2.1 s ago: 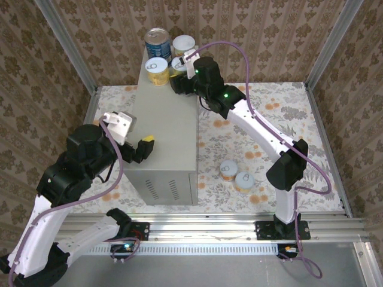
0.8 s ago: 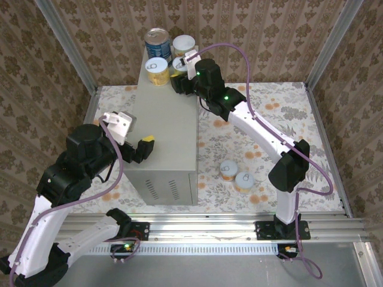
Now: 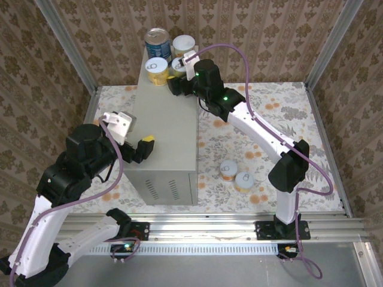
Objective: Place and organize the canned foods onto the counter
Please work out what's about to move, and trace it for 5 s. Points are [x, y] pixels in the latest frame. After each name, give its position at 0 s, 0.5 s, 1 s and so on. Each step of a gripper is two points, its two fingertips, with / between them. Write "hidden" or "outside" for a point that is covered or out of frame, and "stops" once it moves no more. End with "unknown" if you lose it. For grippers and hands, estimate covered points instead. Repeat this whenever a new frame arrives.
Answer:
orange pull-tab can: [229, 170] [229, 170] [229, 170] [229, 170] [229, 170] hidden hidden hidden hidden [230, 160] [227, 151]
robot's left gripper: [126, 122]/[151, 136] [126, 122]/[151, 136] [126, 121]/[151, 136] [135, 121]/[158, 136] [152, 122]/[173, 138] [175, 120]/[195, 140] [189, 120]/[207, 141] [189, 121]/[208, 142] [189, 120]/[208, 141] [186, 123]/[205, 144] [176, 123]/[195, 145]
robot's right gripper: [172, 77]/[192, 68] [177, 82]/[200, 72] [204, 99]/[228, 89] [223, 122]/[248, 114] [230, 149]/[253, 144] [227, 168]/[249, 162] [222, 172]/[243, 165] [220, 172]/[238, 166] [221, 170]/[236, 166] [224, 164]/[239, 158] [224, 152]/[239, 143]

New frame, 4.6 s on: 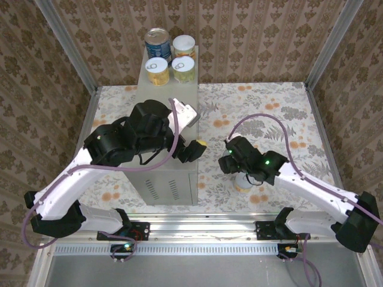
orange pull-tab can: [230, 160] [226, 149] [221, 145] [216, 149] [206, 149] [186, 147] [166, 146] [157, 145] [158, 137] [158, 116] [157, 105]
robot's left gripper: [184, 122]/[203, 144] [174, 124]/[193, 147] [190, 134]/[205, 160] [200, 136]/[212, 162] [204, 137]/[215, 162] [186, 135]/[197, 155] [154, 135]/[169, 153] [151, 135]/[168, 154] [151, 134]/[166, 149] [153, 109]/[169, 120] [150, 97]/[170, 110]
robot's right gripper: [224, 160]/[239, 154] [223, 150]/[238, 141] [219, 149]/[229, 136] [217, 153]/[226, 139] [211, 153]/[218, 139] [208, 154]/[217, 133] [207, 154]/[216, 133] [206, 154]/[216, 133] stops

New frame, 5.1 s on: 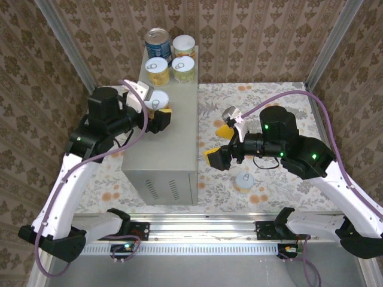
orange pull-tab can: [157, 105] [157, 104] [156, 100] [155, 95] [154, 91] stops
robot's left gripper: [149, 98]/[170, 111] [142, 106]/[161, 117] [148, 102]/[163, 111] [147, 97]/[160, 104] [147, 93]/[161, 101] [146, 92]/[159, 99] [142, 92]/[161, 101] [124, 104]/[147, 110] [118, 97]/[141, 100] [117, 92]/[140, 94] [118, 87]/[140, 89]
robot's right gripper: [204, 153]/[216, 134] [204, 154]/[216, 135] [207, 154]/[220, 134] [207, 153]/[220, 134] [208, 154]/[221, 135] [210, 155]/[223, 135] [208, 155]/[221, 136] [210, 152]/[225, 133] [214, 153]/[229, 134] stops

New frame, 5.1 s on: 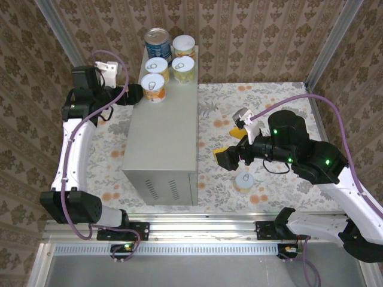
robot's left gripper: [119, 86]/[140, 89] [119, 86]/[141, 89] [120, 85]/[142, 88] [122, 85]/[143, 87] [122, 84]/[143, 87] [122, 84]/[143, 87] [112, 92]/[135, 93] [108, 113]/[134, 119] [129, 123]/[147, 138] [132, 127]/[148, 144] [141, 131]/[155, 150]
robot's right gripper: [214, 152]/[230, 134] [214, 152]/[230, 134] [213, 152]/[229, 134] [213, 152]/[229, 134] [213, 152]/[229, 134] [214, 152]/[229, 134] [219, 147]/[238, 133] [233, 159]/[257, 154] [239, 175]/[262, 174] [235, 178]/[257, 179] [235, 179]/[253, 180]

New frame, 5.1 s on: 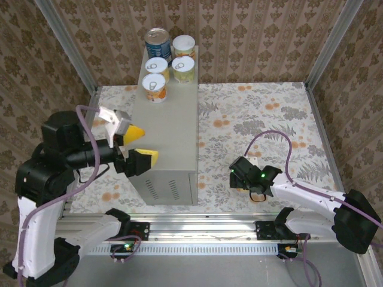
pale yellow fruit can: [244, 182] [244, 180] hidden hidden [217, 133] [223, 156] [232, 177] [251, 185] stops
robot's left gripper: [145, 133]/[158, 153] [165, 134]/[180, 157] [165, 124]/[184, 148] [140, 120]/[163, 141] [137, 124]/[160, 146] [131, 128]/[154, 149] [128, 131]/[151, 153] [135, 131]/[157, 154] [147, 129]/[167, 153] [153, 128]/[172, 152] [153, 126]/[173, 150]
robot's right gripper: [235, 179]/[253, 180] [237, 178]/[253, 177] [228, 147]/[246, 143] [217, 133]/[233, 123] [200, 132]/[213, 117] [185, 134]/[198, 117] [178, 130]/[194, 113] [220, 135]/[244, 122] [241, 164]/[265, 161] [241, 180]/[264, 181] [241, 181]/[260, 182]

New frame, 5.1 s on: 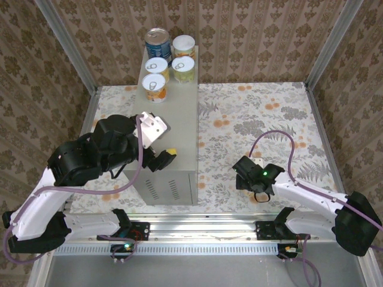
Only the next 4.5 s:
pale yellow fruit can: [250, 184] [239, 162] [215, 135] [192, 112] [188, 114] [185, 116] [185, 116] [184, 115] [183, 115] [180, 113]
robot's left gripper: [154, 125]/[173, 149] [155, 125]/[175, 149] [149, 127]/[168, 151] [134, 127]/[156, 150] [127, 128]/[151, 150] [128, 129]/[151, 151] [126, 129]/[149, 152] [126, 129]/[149, 152] stops
robot's right gripper: [242, 181]/[259, 182] [233, 161]/[249, 160] [209, 130]/[222, 123] [188, 109]/[204, 101] [184, 109]/[199, 100] [174, 113]/[190, 102] [167, 111]/[187, 97] [180, 118]/[202, 100] [178, 130]/[199, 112] [175, 119]/[193, 106]

